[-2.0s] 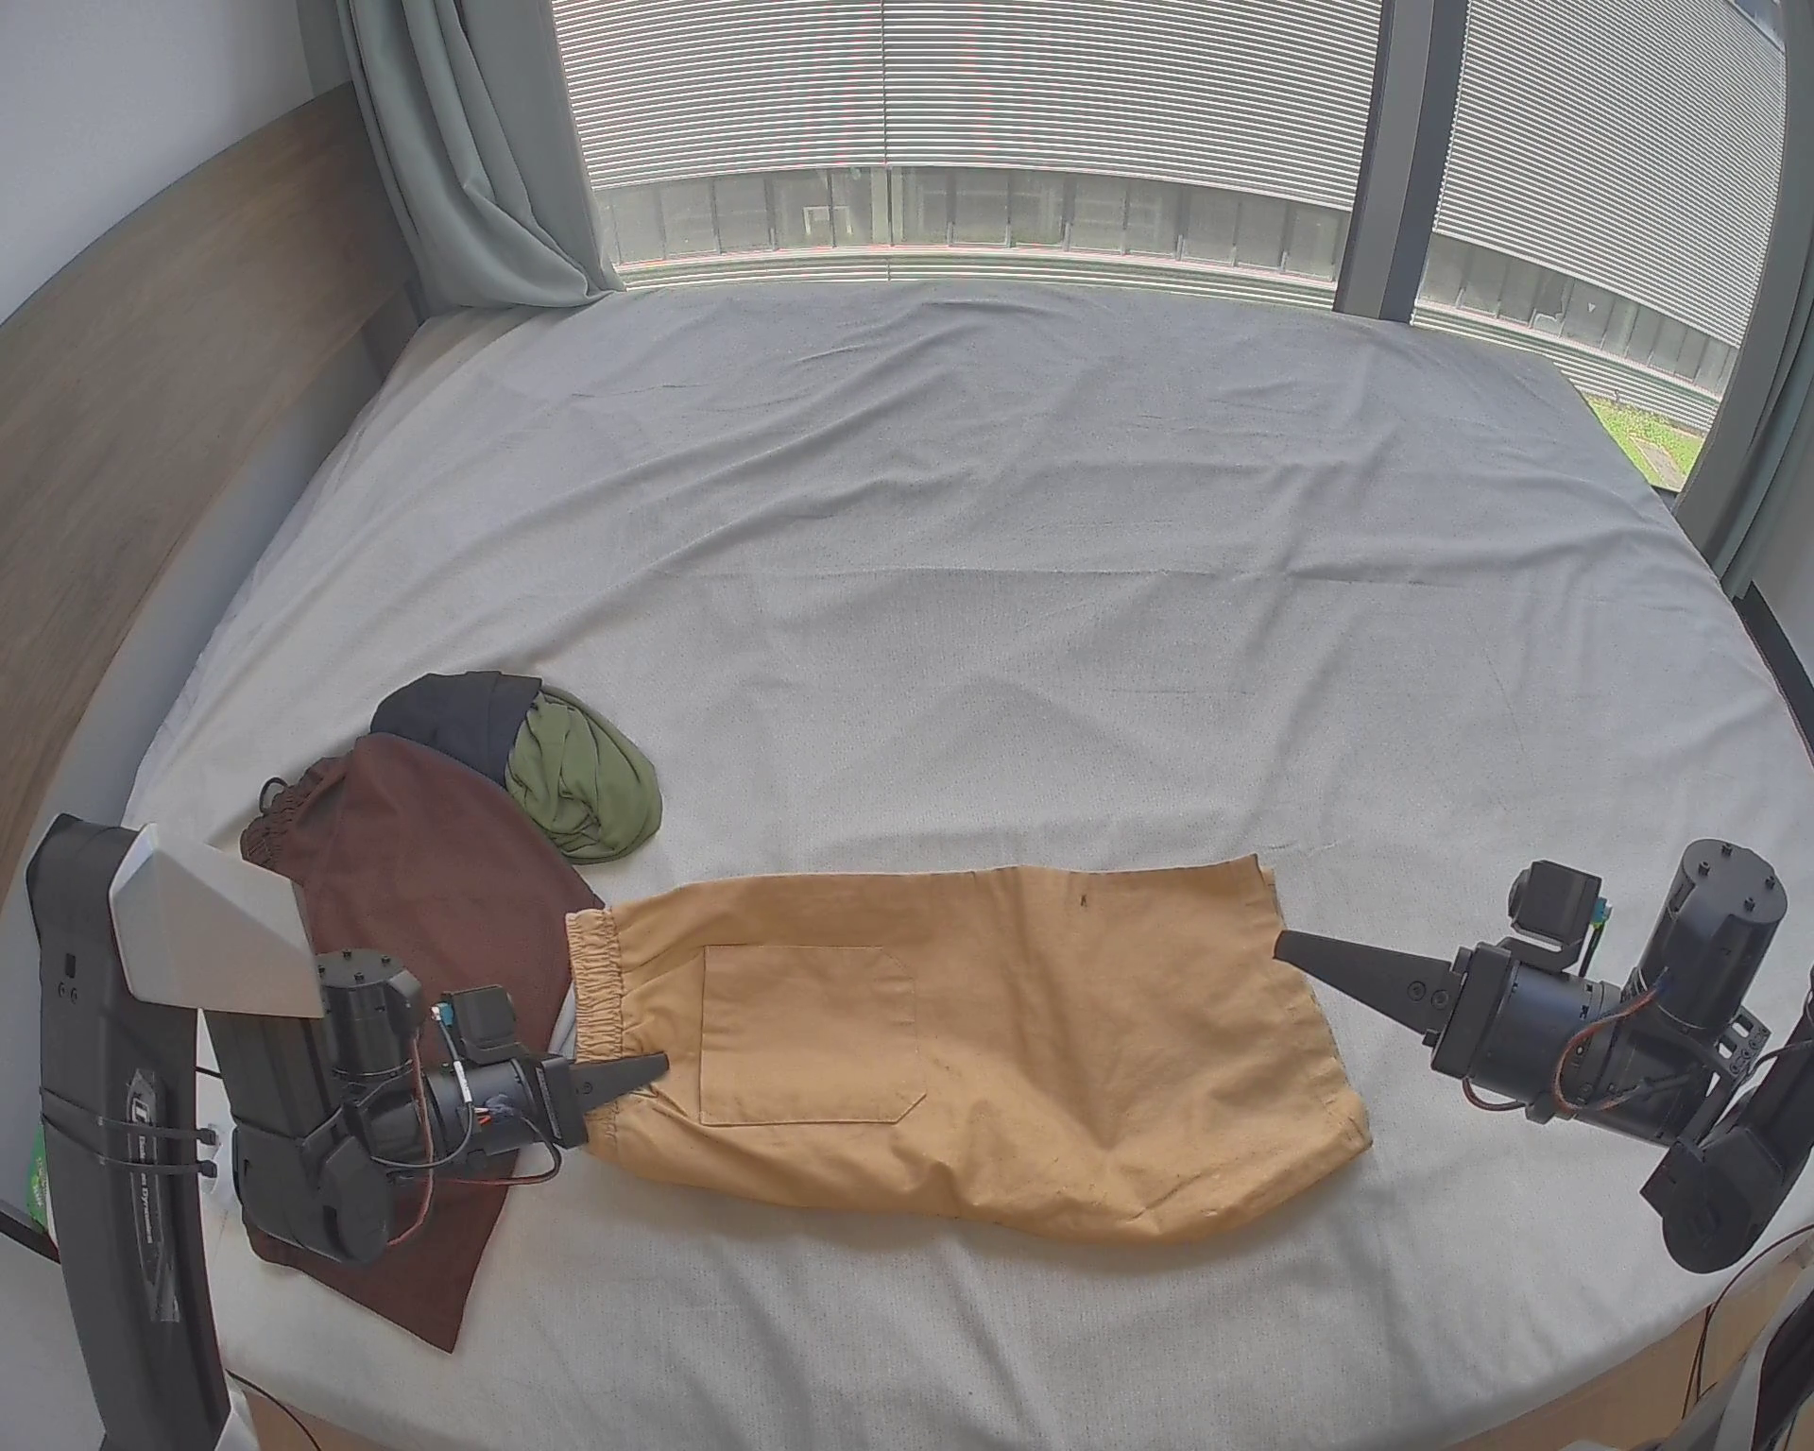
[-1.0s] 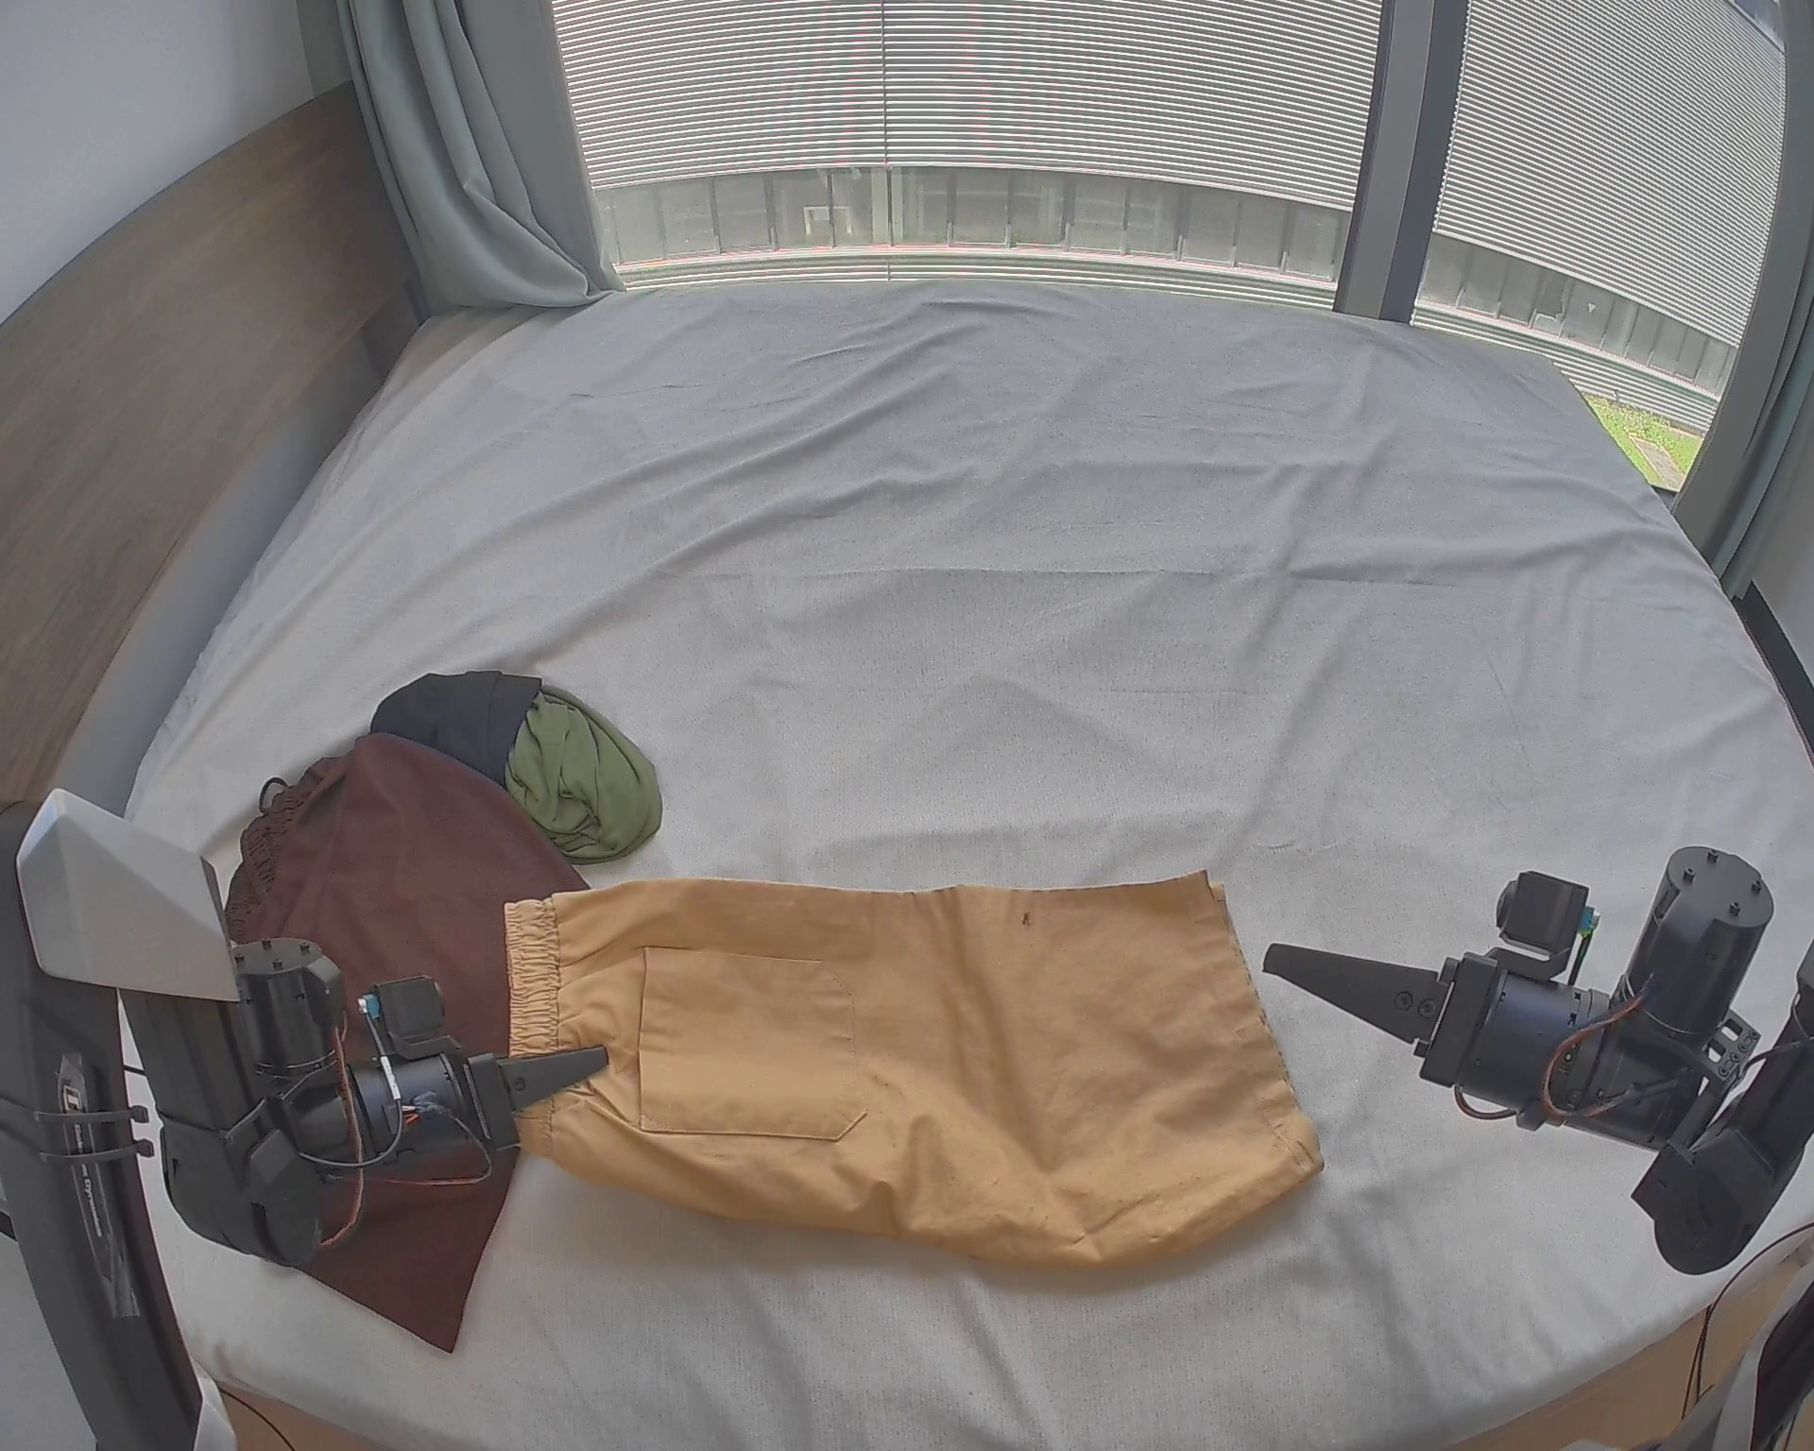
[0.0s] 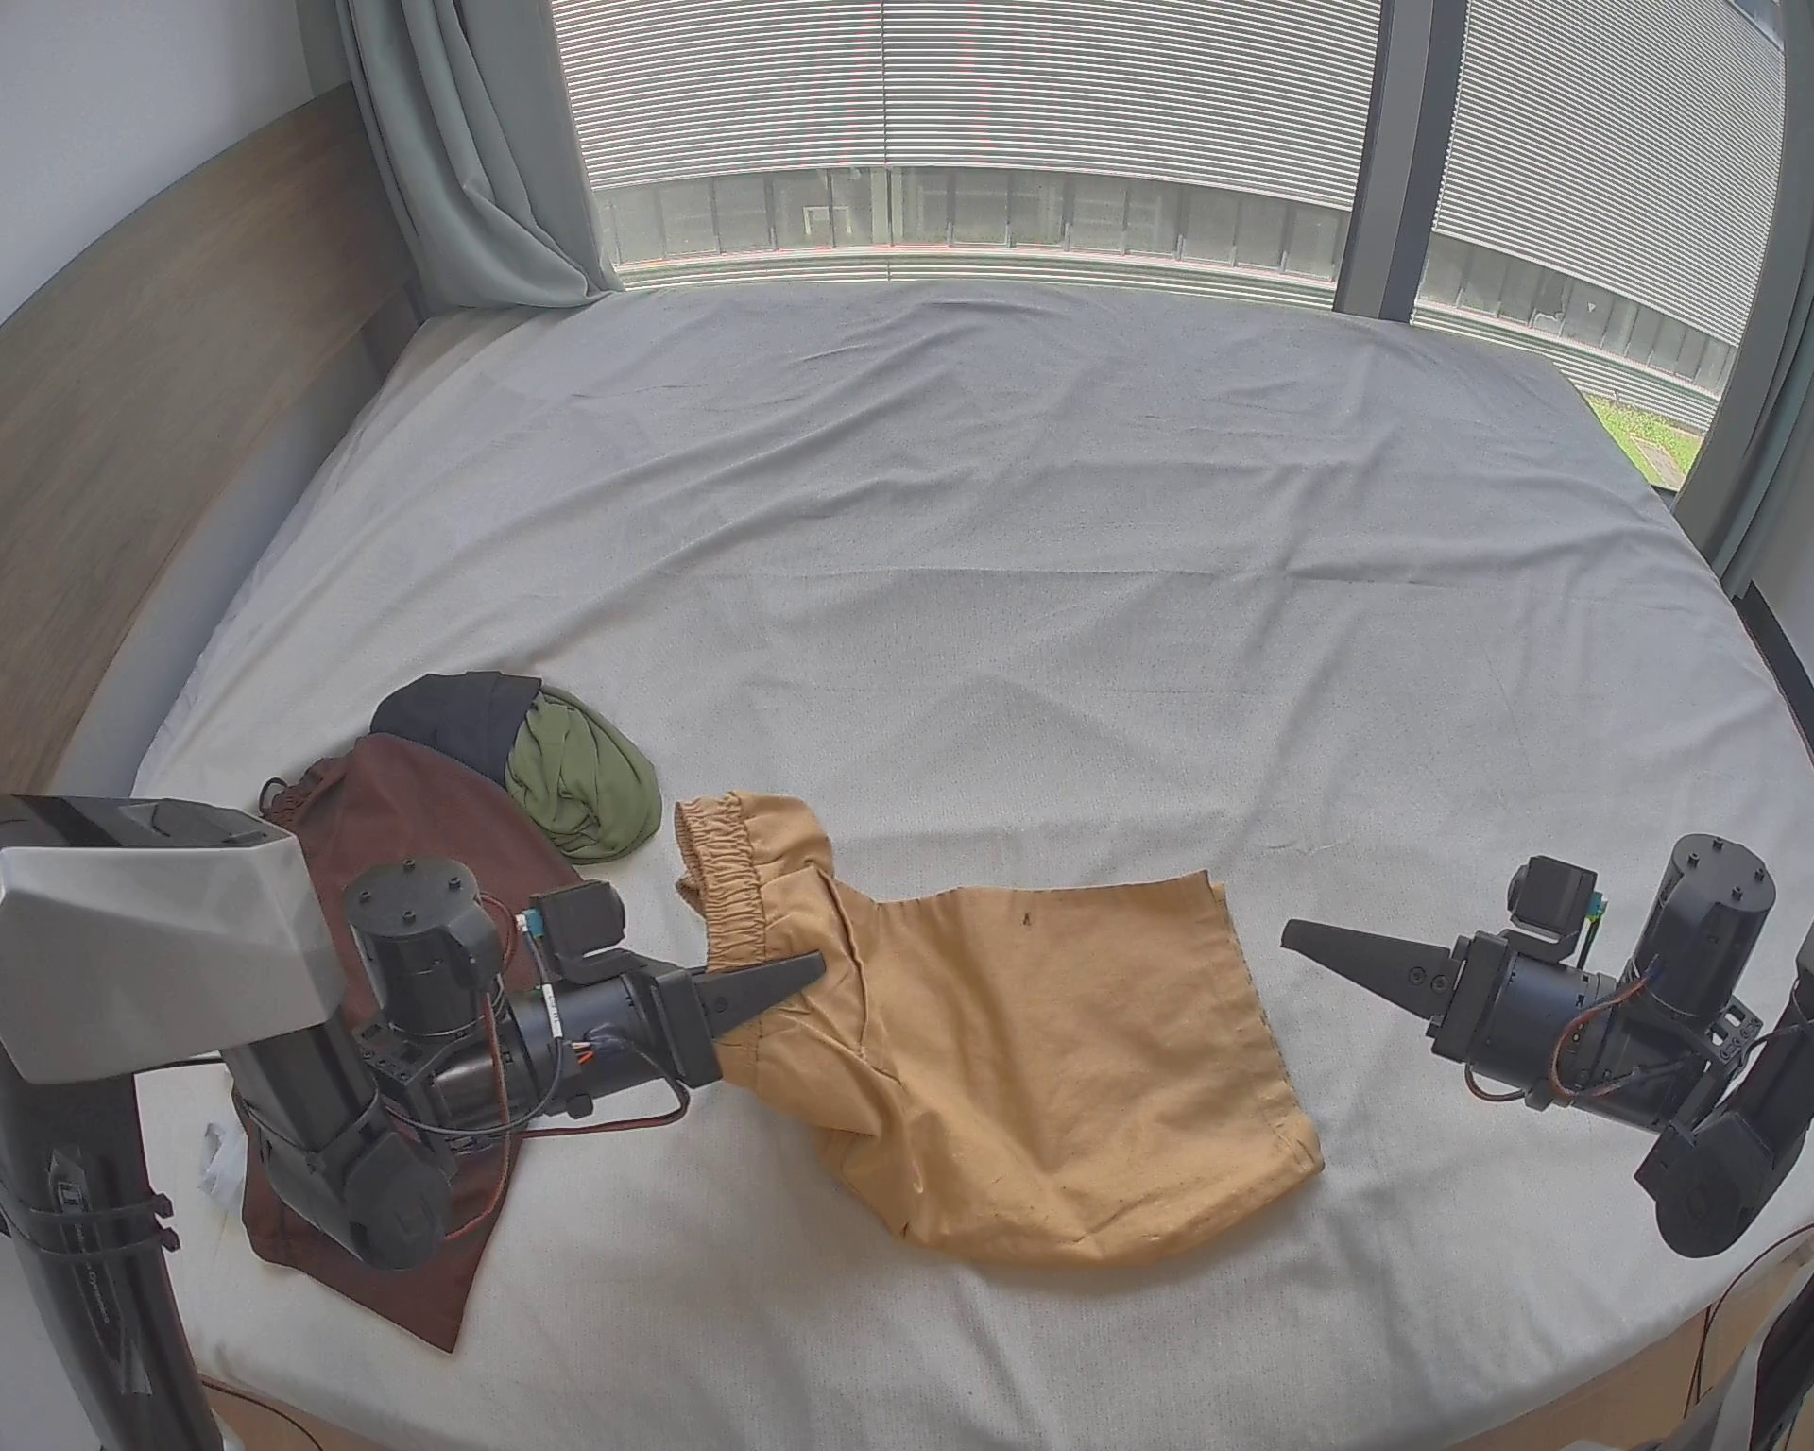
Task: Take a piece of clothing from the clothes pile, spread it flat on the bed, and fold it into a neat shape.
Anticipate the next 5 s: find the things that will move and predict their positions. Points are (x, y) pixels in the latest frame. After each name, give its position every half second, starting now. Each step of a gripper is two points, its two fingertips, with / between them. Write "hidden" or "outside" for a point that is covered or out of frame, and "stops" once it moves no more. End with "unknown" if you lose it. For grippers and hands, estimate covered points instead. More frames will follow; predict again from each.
tan shorts: (1003, 1051) (1040, 1049) (1071, 1054) (1088, 1060) (1095, 1066) stops
robot's left gripper: (808, 963)/(818, 965) (887, 947)/(897, 949) (989, 981)/(1000, 982) (1076, 1016)/(1087, 1017) (1091, 1023)/(1119, 1023) (1066, 1003)/(1155, 1003) (951, 978)/(1037, 968) (748, 955)/(827, 963) (662, 928)/(732, 937) stops
robot's right gripper: (1290, 928)/(1321, 945) (1308, 897)/(1337, 919) (1320, 855)/(1344, 886) (1333, 827)/(1356, 860) (1339, 818)/(1362, 852) (1317, 849)/(1342, 881) (1226, 956)/(1270, 985) (1174, 1058)/(1231, 1083) (1158, 1143)/(1232, 1148) (1168, 1158)/(1242, 1164) (1233, 1104)/(1304, 1095)

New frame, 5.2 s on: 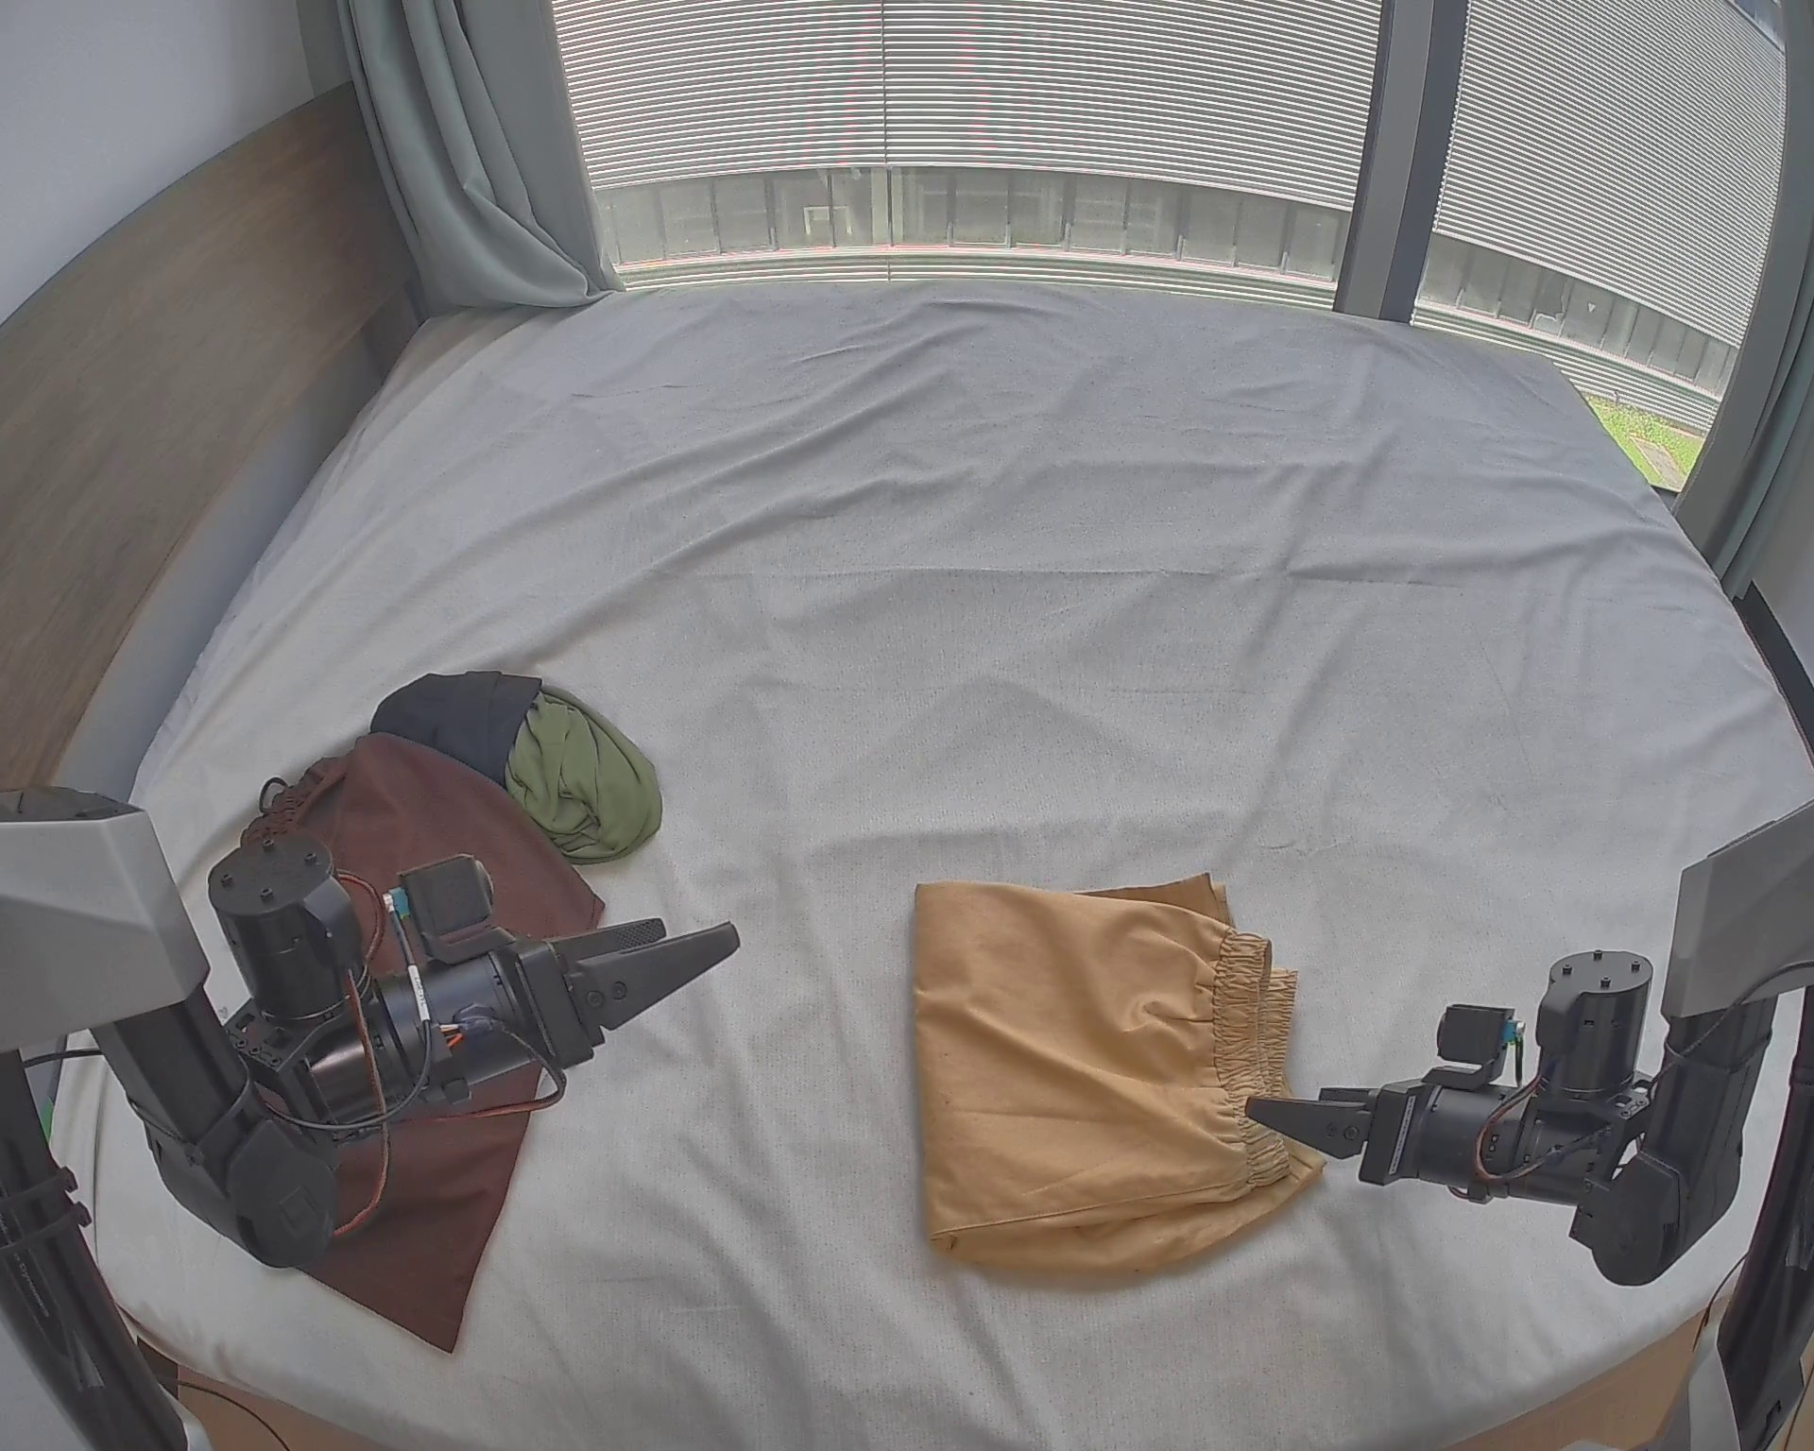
tan shorts: (1100, 1077) (1100, 1077) (1100, 1077) (1097, 1077) (1092, 1075) (1087, 1069) (1084, 1059) (1078, 1025) (1067, 970) (1043, 835) (1015, 744)
robot's left gripper: (661, 930)/(731, 942) (660, 930)/(730, 942) (659, 930)/(729, 941) (654, 924)/(727, 942) (654, 925)/(728, 946) (615, 916)/(701, 1000) (591, 903)/(668, 1027) stops
robot's right gripper: (1251, 1102)/(1323, 1091) (1253, 1140)/(1320, 1136) (1227, 1156)/(1293, 1163) (1179, 1148)/(1239, 1164) (1197, 1155)/(1206, 1157) (1190, 1129)/(1199, 1130) (1183, 1101)/(1192, 1103) (1173, 1000)/(1179, 1002) (1160, 934)/(1163, 936) (1142, 780)/(1144, 784) (1099, 659)/(1100, 665)

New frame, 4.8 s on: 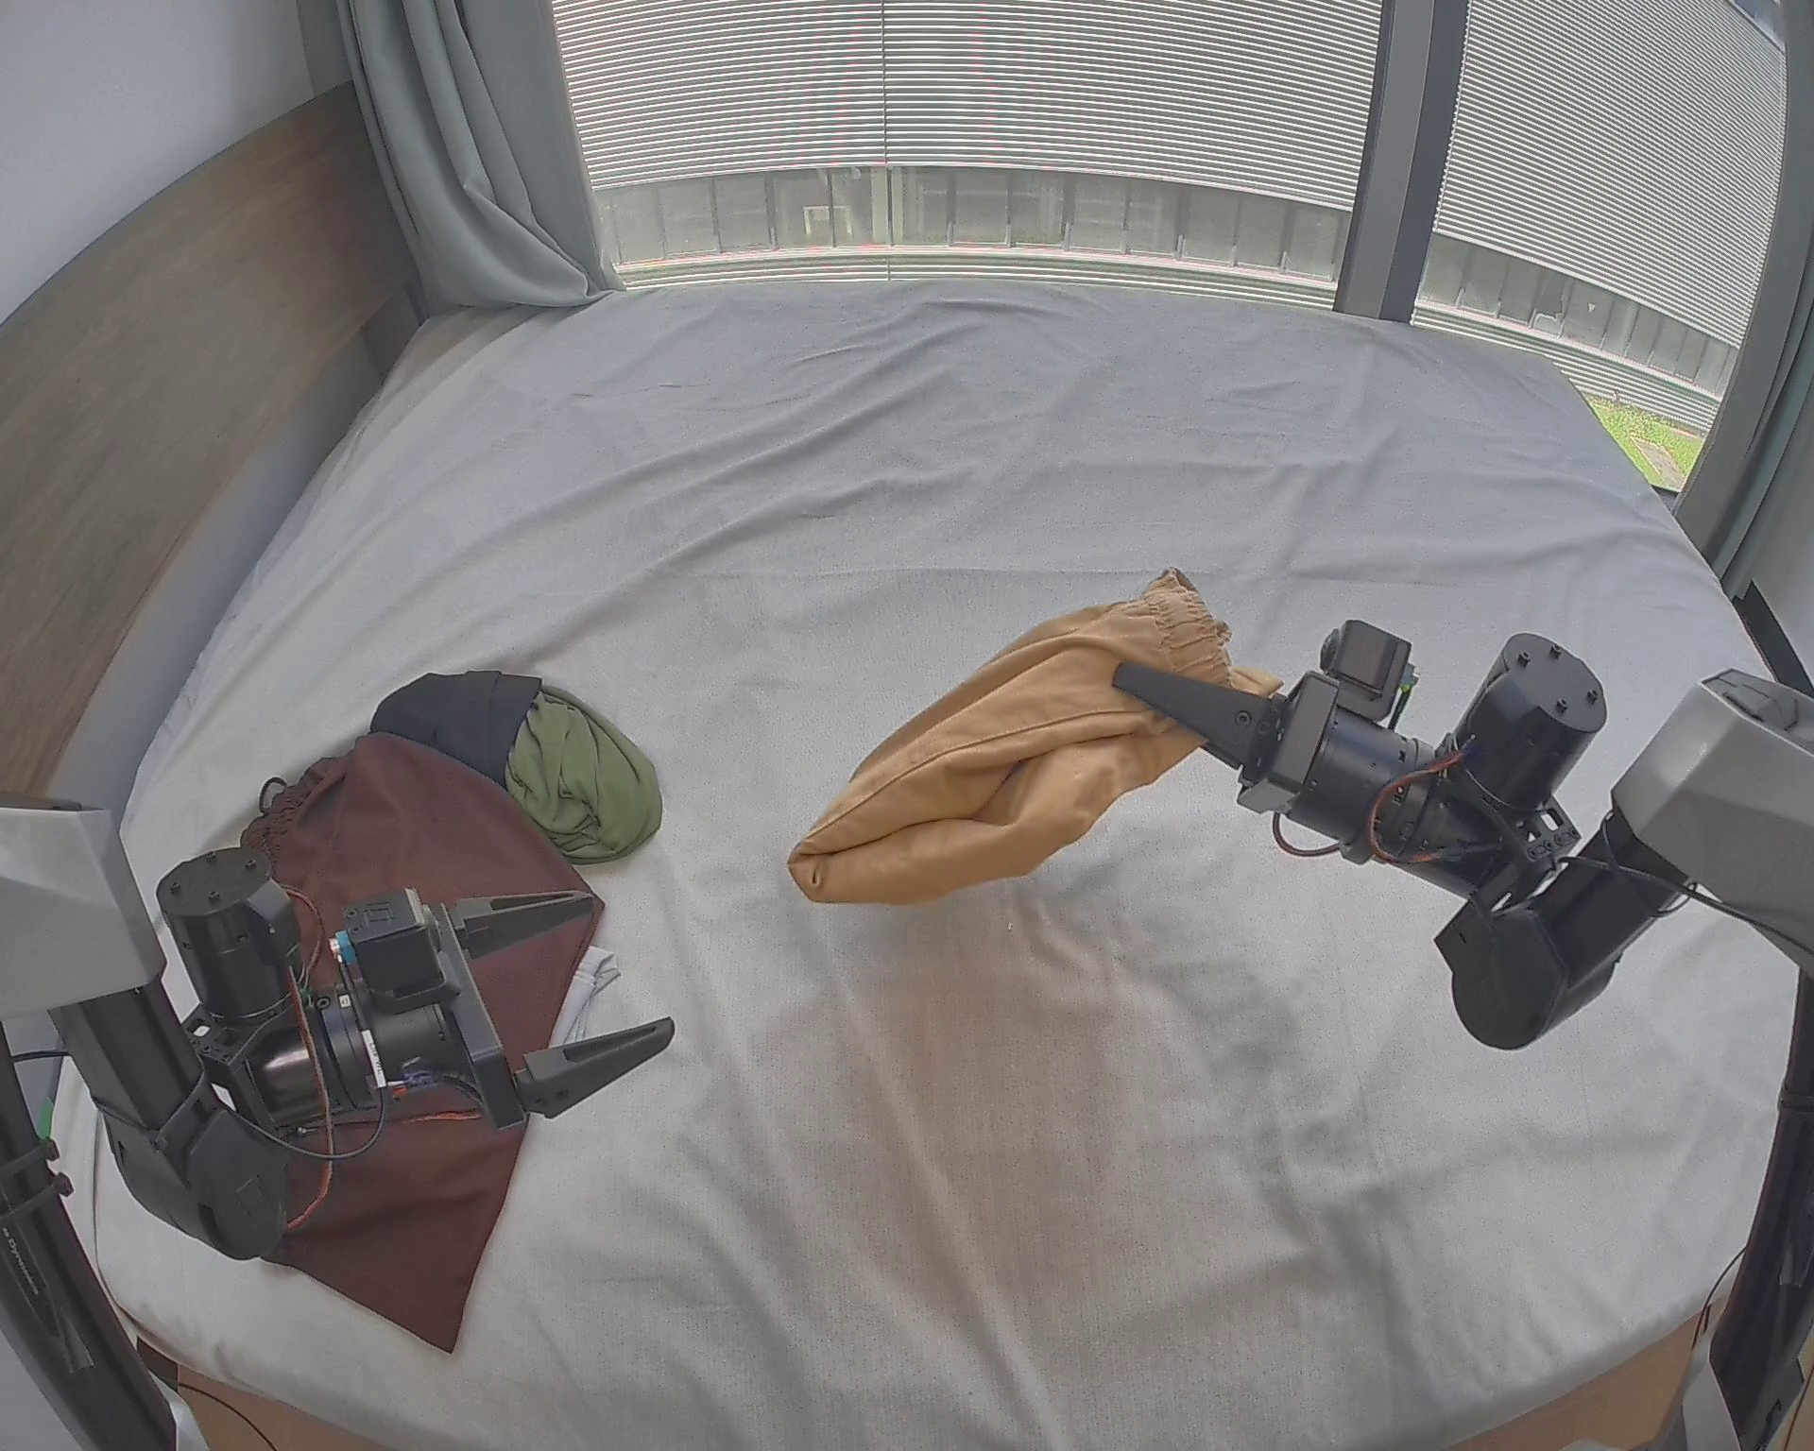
tan shorts: (1029, 754) (1000, 766) (1006, 688) (991, 768) (998, 843) (1005, 865) (1012, 876) stops
robot's left gripper: (592, 908)/(668, 1029) (593, 910)/(668, 1030) (594, 912)/(669, 1031) (595, 911)/(669, 1030) (595, 910)/(670, 1029) (592, 888)/(667, 1007) (588, 874)/(662, 991) (580, 861)/(655, 977) (580, 859)/(655, 975) (582, 865)/(657, 980) (628, 885)/(699, 1018)
robot's right gripper: (1119, 669)/(1120, 675) (1078, 695)/(1079, 700) (1081, 595)/(1081, 602) (1061, 714)/(1063, 720) (1092, 866)/(1095, 871) (1097, 905)/(1105, 915) (1103, 970)/(1140, 995) (1175, 868)/(1205, 896) (1116, 804)/(1145, 832) (1068, 888)/(1103, 908) (1121, 847)/(1158, 845)

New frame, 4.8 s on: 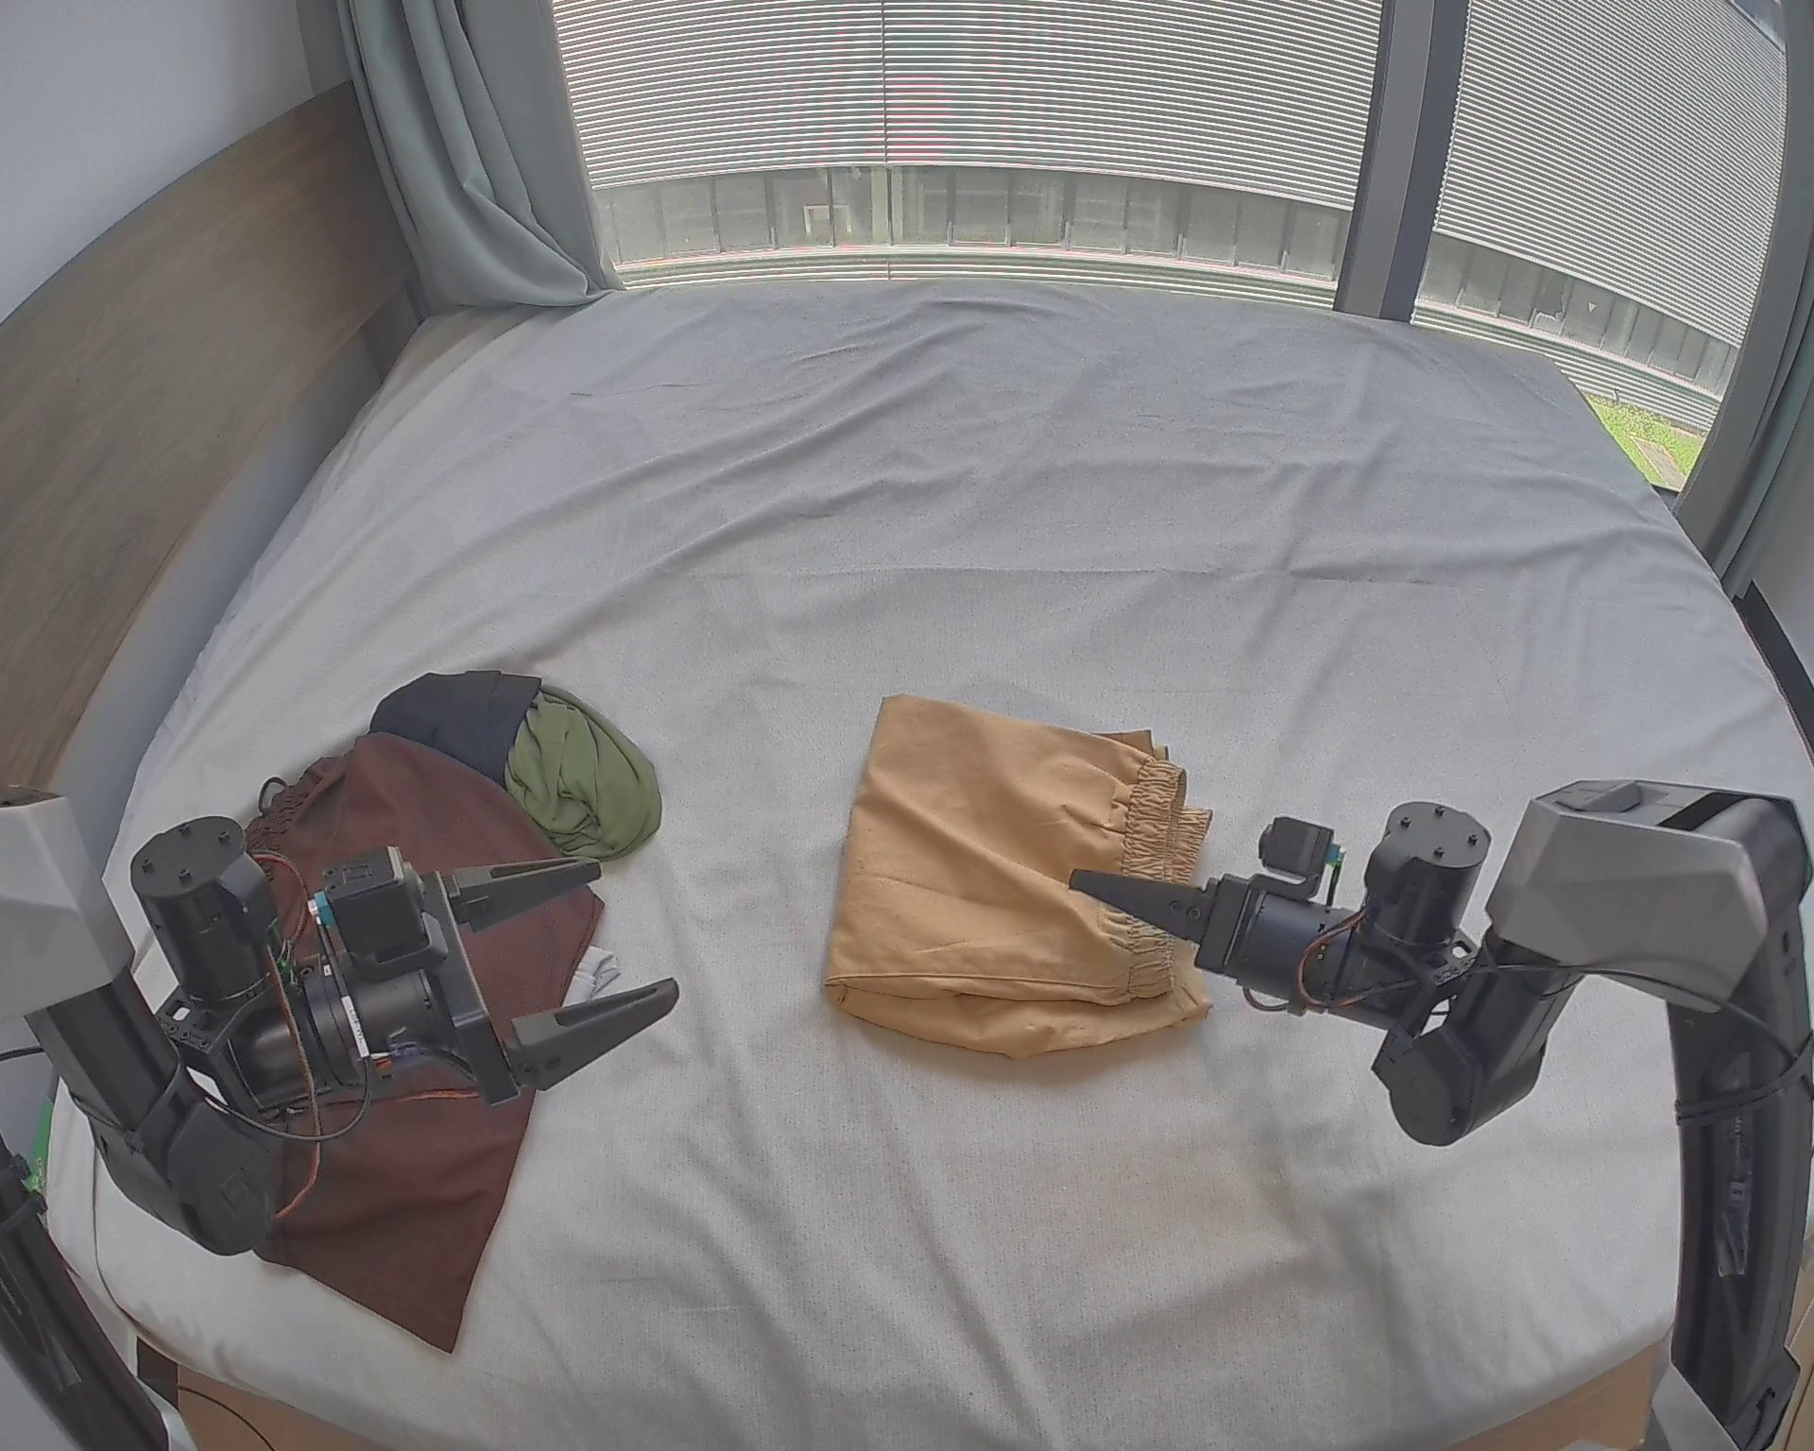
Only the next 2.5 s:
robot's left gripper: (599, 874)/(672, 992) (733, 966)/(794, 1178) (643, 1036)/(723, 1345) (313, 956)/(389, 1220) (171, 1153)/(257, 1368) (99, 1204)/(237, 1312)
robot's right gripper: (1078, 871)/(1114, 887) (1283, 908)/(1340, 845) (1588, 953)/(1655, 829) (1673, 1247)/(1733, 1064) (1710, 1218)/(1805, 1117) (1742, 1181)/outside

